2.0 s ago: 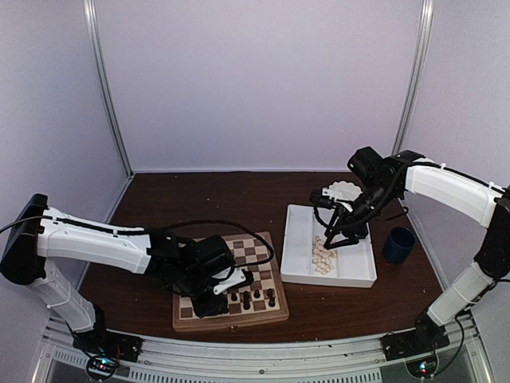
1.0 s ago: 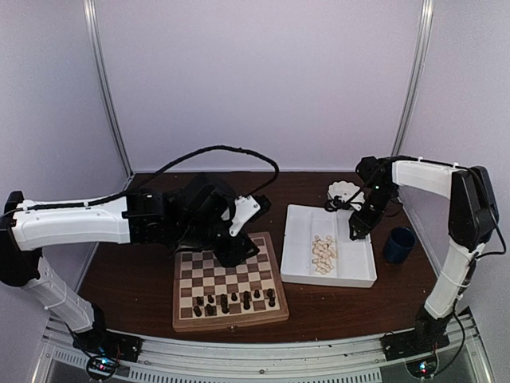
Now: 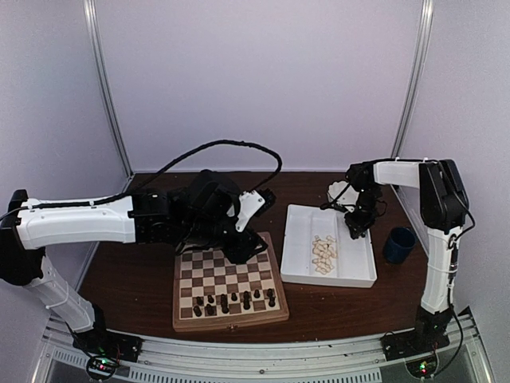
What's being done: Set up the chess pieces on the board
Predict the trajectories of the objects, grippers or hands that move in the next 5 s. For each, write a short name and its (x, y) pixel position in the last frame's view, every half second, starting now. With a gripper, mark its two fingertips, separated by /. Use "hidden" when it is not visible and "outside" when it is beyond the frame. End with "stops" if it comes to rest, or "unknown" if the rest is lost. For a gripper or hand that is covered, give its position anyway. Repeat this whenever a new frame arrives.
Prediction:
dark chess knight: hidden hidden (334, 212) (319, 216) (317, 216) (317, 215) (317, 215) (304, 215) hidden hidden hidden
dark chess bishop: hidden hidden (341, 221) (328, 225) (326, 225) (326, 225) (325, 224) (327, 227) (328, 229) stops
robot's left gripper: (253, 233)/(266, 247) (255, 224)/(271, 234) (301, 207)/(312, 208) (317, 213)/(322, 212) (311, 212)/(317, 210) (311, 208)/(319, 205) (316, 209)/(320, 207) (314, 210)/(315, 210) (252, 225)/(254, 226) (259, 281)/(260, 283) (263, 288)/(264, 290)
robot's right gripper: (354, 238)/(359, 235) (360, 225)/(362, 224) (341, 228)/(342, 227) (332, 235)/(332, 233) (331, 236)/(332, 234) (331, 236)/(331, 234) (331, 236)/(331, 233) (331, 235)/(331, 233) (331, 239)/(332, 237) (331, 240)/(331, 238) (333, 243)/(333, 241)

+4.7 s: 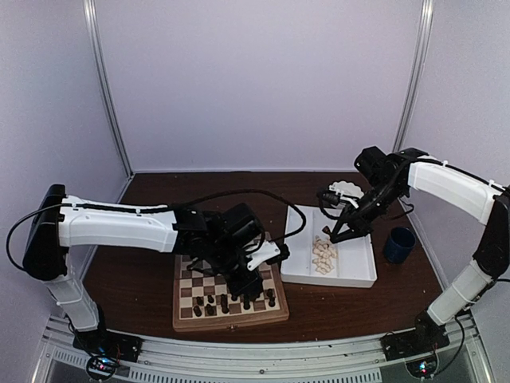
robot's left gripper: (259, 289)/(260, 291) (265, 290)/(266, 292) (265, 293)/(266, 295) (264, 295)/(265, 298) (264, 295)/(265, 298) (264, 295)/(266, 300) (265, 297)/(266, 300) (263, 297)/(265, 302) (268, 275)/(273, 287) (289, 218)/(298, 218) (314, 217)/(320, 214)

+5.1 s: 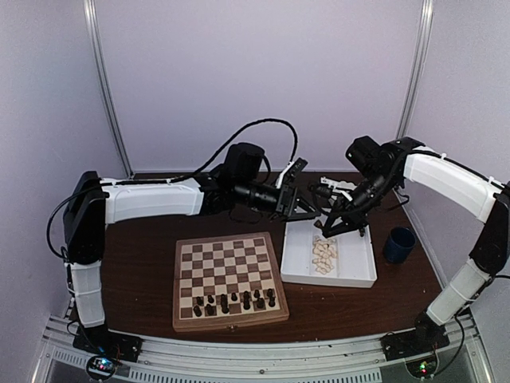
dark chess bishop: (320, 226) (320, 225) (320, 205) (320, 186) (319, 176) (318, 174) (297, 215) (260, 267) (239, 297) (236, 304) (236, 306)
robot's left gripper: (315, 216)/(321, 214) (317, 223)/(321, 221) (316, 220)/(318, 219) (313, 178)/(314, 176) (313, 175)/(314, 172) (313, 174)/(314, 172) (265, 187)/(273, 177) (175, 183)/(201, 179) (152, 197)/(180, 195) (151, 201)/(179, 201) (153, 204)/(181, 204)
robot's right gripper: (324, 235)/(324, 233) (323, 234)/(323, 231) (327, 227)/(327, 221) (330, 188)/(329, 191) (324, 178)/(322, 181) (322, 175)/(322, 177) (307, 201)/(307, 199) (261, 269)/(260, 265) (244, 299)/(243, 295) (240, 301)/(239, 297) (240, 305)/(239, 300)

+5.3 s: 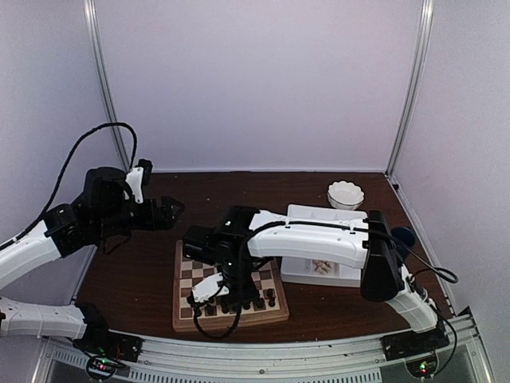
robot's left gripper: (155, 206)/(183, 206) (155, 209)/(183, 209) (155, 209)/(184, 210) (162, 205)/(191, 205) (183, 199)/(207, 199) (190, 198)/(213, 199) (191, 199)/(214, 200) (192, 199)/(214, 200) (194, 202)/(217, 203) stops
robot's right gripper: (239, 305)/(238, 301) (240, 306)/(238, 300) (240, 309)/(237, 299) (270, 275)/(266, 261) (349, 220)/(353, 213) (353, 235)/(359, 229) (356, 236)/(365, 228) (353, 239)/(364, 230) (347, 235)/(357, 228) (353, 238)/(366, 227) (343, 242)/(356, 235)

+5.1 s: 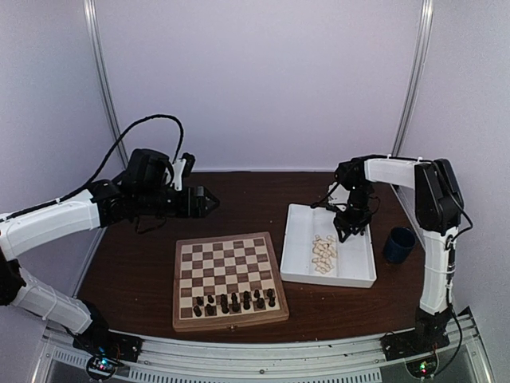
dark chess pawn: (362, 229) (362, 230) (362, 231) hidden (348, 242) (348, 241) (347, 240) (348, 236) (350, 225) (315, 217) (303, 217)
robot's left gripper: (196, 203)/(219, 203) (198, 204)/(221, 203) (198, 204)/(220, 203) (198, 203)/(220, 202) (200, 204)/(221, 202) (200, 204)/(222, 202) (200, 204)/(221, 202) (200, 204)/(221, 202) (222, 207)/(244, 207) (274, 206)/(286, 203) (290, 217)/(298, 213)
robot's right gripper: (341, 241)/(354, 234) (355, 238)/(364, 225) (360, 237)/(366, 226) (350, 247)/(354, 239) (348, 245)/(357, 234) (348, 238)/(356, 234) (351, 243)/(356, 237) (353, 245)/(355, 243) (359, 237)/(361, 235) (321, 224)/(321, 221) (309, 228)/(310, 225)

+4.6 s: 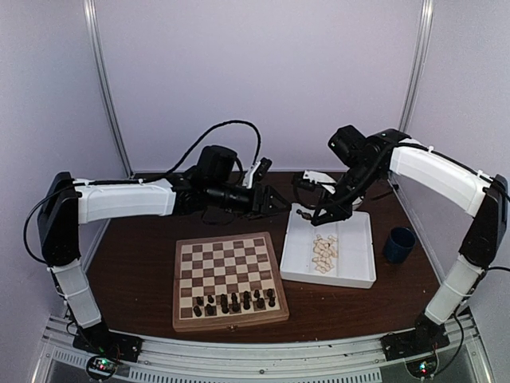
dark chess pawn: (304, 215) (302, 218) (300, 221) (247, 249) (192, 277) (185, 290) (185, 297) (188, 302) stops
robot's left gripper: (280, 212)/(291, 208) (292, 218)/(299, 215) (294, 218)/(297, 216) (251, 224)/(254, 224) (187, 275)/(190, 277) (179, 291)/(182, 293) (184, 293)/(187, 295) (185, 298)/(190, 301) (181, 291)/(190, 298) (206, 242)/(223, 251) (273, 219)/(282, 217)
robot's right gripper: (314, 224)/(315, 220) (309, 229)/(310, 225) (309, 229)/(310, 226) (317, 242)/(318, 239) (319, 241)/(320, 238) (320, 241)/(321, 237) (320, 240)/(321, 237) (320, 240)/(321, 237) (320, 241)/(321, 237) (316, 236)/(317, 232) (296, 229)/(296, 225)

